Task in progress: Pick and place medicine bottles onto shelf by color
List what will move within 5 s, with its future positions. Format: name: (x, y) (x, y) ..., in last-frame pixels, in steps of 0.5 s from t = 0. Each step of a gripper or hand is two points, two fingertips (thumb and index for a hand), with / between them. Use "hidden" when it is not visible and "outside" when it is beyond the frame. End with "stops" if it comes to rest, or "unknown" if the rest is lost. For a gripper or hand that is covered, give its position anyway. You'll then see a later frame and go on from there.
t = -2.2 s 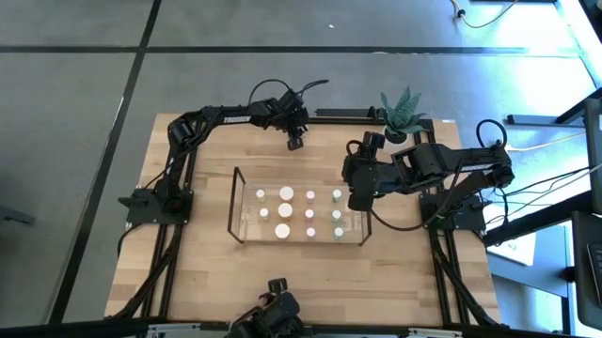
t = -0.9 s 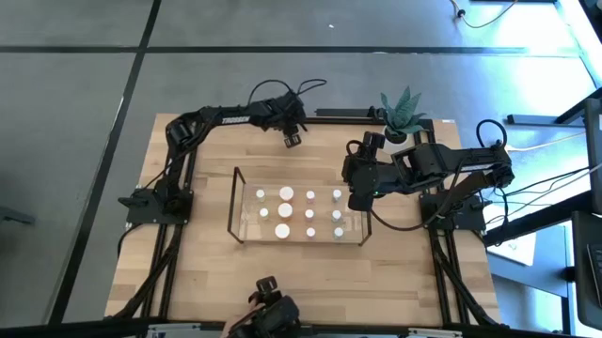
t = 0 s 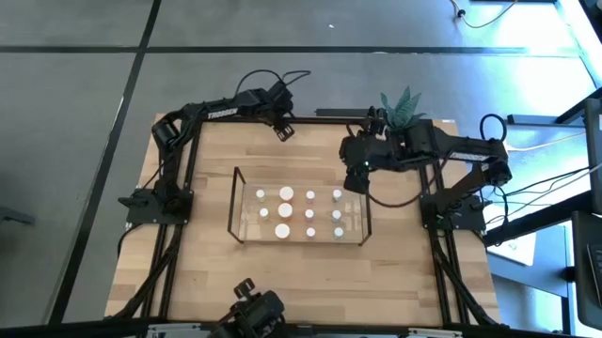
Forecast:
human hand: outside (235, 313)/(242, 300) (235, 312)/(242, 300) (237, 309)/(248, 296) (240, 307)/(255, 292) (243, 306)/(258, 290) (243, 304)/(258, 287) stops
robot's left gripper: (281, 120)/(285, 126) (281, 122)/(283, 129) (285, 129)/(283, 135) (285, 125)/(283, 131) (289, 126)/(287, 132) (290, 129)/(288, 136) stops

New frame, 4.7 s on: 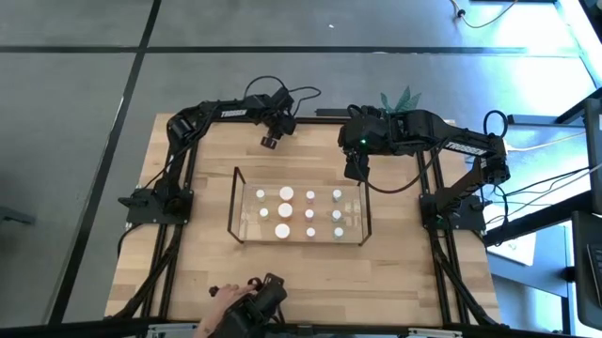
human hand: (241, 303)/(255, 285) (241, 303)/(256, 286) (239, 313)/(253, 297) outside outside outside outside outside outside outside outside
robot's left gripper: (286, 128)/(283, 135) (284, 129)/(282, 135) (282, 128)/(280, 133) (274, 125)/(273, 131) (247, 141)/(248, 147) (233, 153)/(235, 160) (225, 168)/(227, 175) (208, 227)/(211, 233) (191, 270)/(196, 275) (196, 283)/(201, 288) (208, 288)/(212, 294)
robot's right gripper: (343, 152)/(347, 136) (343, 152)/(347, 136) (343, 152)/(347, 136) (343, 152)/(346, 136) (344, 158)/(345, 142) (343, 176)/(340, 160) (340, 176)/(337, 160) (340, 176)/(337, 160) (341, 187)/(335, 172) (353, 209)/(342, 196) (361, 219)/(348, 207)

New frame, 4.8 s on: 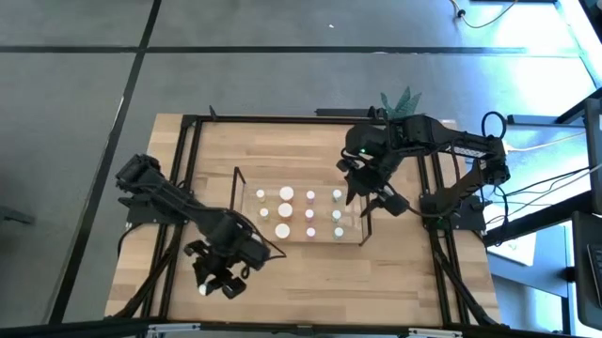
pale yellow bottle with white cap: (207, 284) (212, 286) (216, 288) (217, 286) (217, 287) (216, 301) (214, 315) hidden (284, 326) (285, 303) (275, 275)
robot's left gripper: (201, 289)/(206, 294) (211, 292)/(214, 298) (209, 292)/(212, 299) (208, 291)/(211, 297) (210, 288)/(212, 294) (200, 291)/(201, 298) (198, 313)/(200, 320) (235, 336)/outside (272, 328)/(269, 335) (285, 304)/(283, 312) (280, 267)/(281, 275)
robot's right gripper: (360, 218)/(347, 206) (362, 219)/(349, 207) (362, 219)/(349, 207) (362, 219)/(348, 207) (362, 218)/(348, 207) (362, 219)/(348, 207) (359, 218)/(346, 206) (360, 218)/(347, 206) (368, 222)/(354, 211) (374, 225)/(359, 215) (356, 235)/(341, 225)

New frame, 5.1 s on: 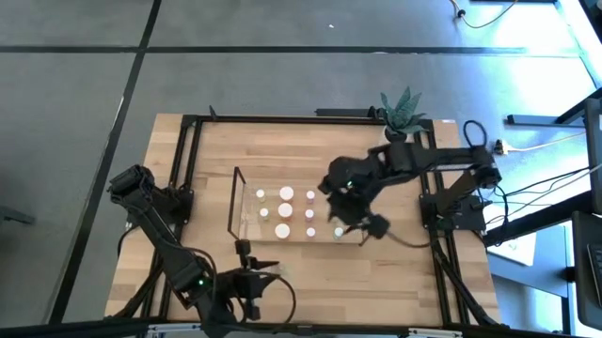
pale yellow bottle with white cap: (273, 269) (267, 256) (265, 251) (266, 251) stops
robot's left gripper: (279, 265)/(280, 273) (266, 248)/(267, 255) stops
robot's right gripper: (346, 235)/(332, 224) (301, 239)/(290, 225) (286, 253)/(276, 239) (281, 258)/(271, 244) (276, 260)/(266, 247) (273, 258)/(264, 245) (272, 253)/(264, 242) (273, 256)/(266, 247) stops

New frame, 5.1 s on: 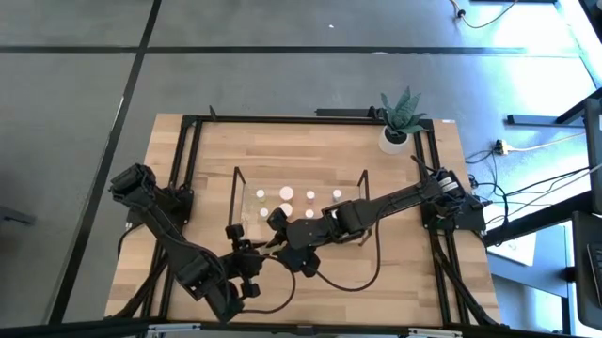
pale yellow bottle with white cap: (270, 249) (271, 249) (273, 246) (303, 222) (340, 192) (357, 193) (353, 211) (338, 231) (325, 248) stops
robot's left gripper: (266, 246)/(268, 253) (266, 243)/(269, 253) (258, 250)/(260, 261) (258, 248)/(260, 259) (258, 241)/(261, 252) (263, 225)/(267, 235) (267, 219)/(271, 229) (272, 225)/(277, 236) (292, 242)/(295, 254) (299, 246)/(302, 258) (307, 248)/(308, 260)
robot's right gripper: (273, 254)/(268, 247) (272, 254)/(267, 247) (276, 251)/(271, 244) (295, 233)/(291, 225) (336, 200)/(333, 191) (356, 199)/(354, 190) (347, 215)/(346, 206) (338, 237)/(335, 228) (326, 256)/(323, 248) stops

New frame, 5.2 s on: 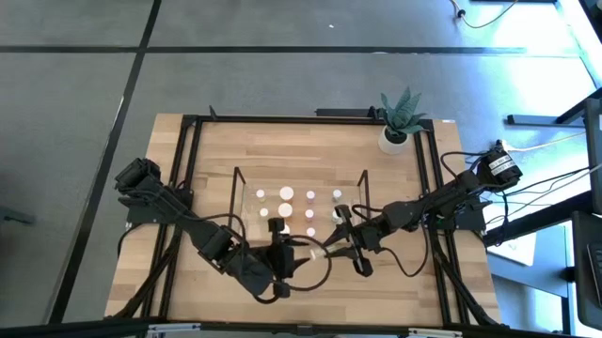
pale yellow bottle with white cap: (325, 252) (325, 252) (324, 249) (324, 248) (324, 248) (324, 248) (324, 248) (324, 248) (323, 248) (315, 247) (303, 246)
robot's left gripper: (309, 246)/(310, 259) (310, 246)/(311, 259) (311, 246)/(312, 259) (312, 242)/(314, 255) (313, 245)/(314, 257) (314, 244)/(316, 256) (316, 245)/(317, 255) (316, 246)/(317, 255) (315, 246)/(316, 254) (310, 251)/(311, 259) (282, 243)/(283, 251)
robot's right gripper: (324, 257)/(321, 249) (324, 257)/(321, 249) (323, 255)/(320, 246) (323, 254)/(320, 246) (323, 255)/(321, 246) (323, 255)/(321, 246) (323, 254)/(320, 246) (323, 255)/(320, 246) (324, 258)/(319, 244) (320, 251)/(316, 235) (322, 247)/(319, 231)

